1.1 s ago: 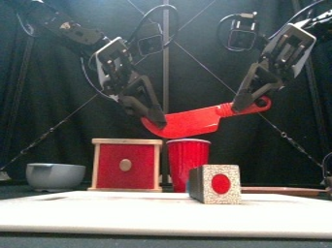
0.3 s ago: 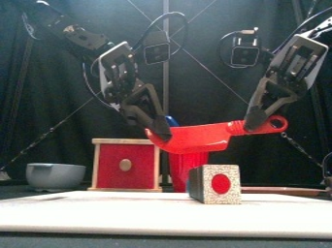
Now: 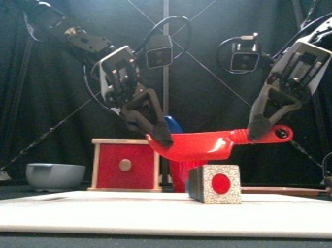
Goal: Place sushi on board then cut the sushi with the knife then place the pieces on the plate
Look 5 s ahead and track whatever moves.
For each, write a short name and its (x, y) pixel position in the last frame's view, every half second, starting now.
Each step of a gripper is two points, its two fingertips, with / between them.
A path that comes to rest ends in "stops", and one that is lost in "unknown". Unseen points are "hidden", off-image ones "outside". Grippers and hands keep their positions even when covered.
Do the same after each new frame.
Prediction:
red plastic knife: (216, 143) (219, 150) (220, 154) (222, 165) (220, 172) (219, 176) (221, 179) (221, 173) (219, 146) (223, 140) (224, 146)
left gripper: (169, 146)/(164, 142) (172, 153)/(167, 149) (172, 157)/(167, 153) (173, 168)/(168, 165) (174, 176)/(169, 171) (174, 179)/(169, 175) (175, 182)/(170, 178) (173, 176)/(168, 172) (173, 147)/(168, 144) (174, 141)/(169, 138) (174, 150)/(169, 146)
right gripper: (253, 139)/(251, 135) (256, 147)/(253, 143) (257, 152)/(254, 147) (259, 165)/(256, 161) (256, 173)/(253, 168) (254, 177)/(252, 172) (256, 180)/(254, 175) (258, 173)/(255, 168) (253, 146)/(251, 142) (261, 139)/(258, 135) (264, 145)/(261, 141)

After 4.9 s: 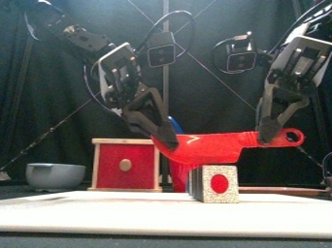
red plastic knife: (224, 145) (224, 157) (227, 171) (229, 168) (227, 145) (230, 136) (234, 141) (236, 156) (239, 175) (246, 168) (278, 151)
toy sushi roll: (213, 184) (213, 184) (215, 184) (217, 184) (218, 184) (219, 184) (219, 184) (220, 184) (220, 184) (225, 185) (225, 185)
left gripper: (174, 149)/(169, 144) (174, 161)/(168, 157) (173, 176)/(168, 172) (172, 174)/(167, 169) (172, 152)/(166, 147) (172, 143)/(166, 138) (173, 146)/(167, 142) (173, 161)/(167, 156) (172, 179)/(166, 174) (172, 173)/(165, 168) (163, 117)/(159, 134)
right gripper: (264, 144)/(260, 140) (265, 155)/(262, 151) (269, 170)/(265, 165) (272, 167)/(268, 162) (271, 141)/(267, 136) (277, 131)/(272, 127) (282, 137)/(277, 133) (285, 153)/(280, 148) (289, 173)/(284, 167) (299, 167)/(293, 161) (330, 137)/(323, 132)

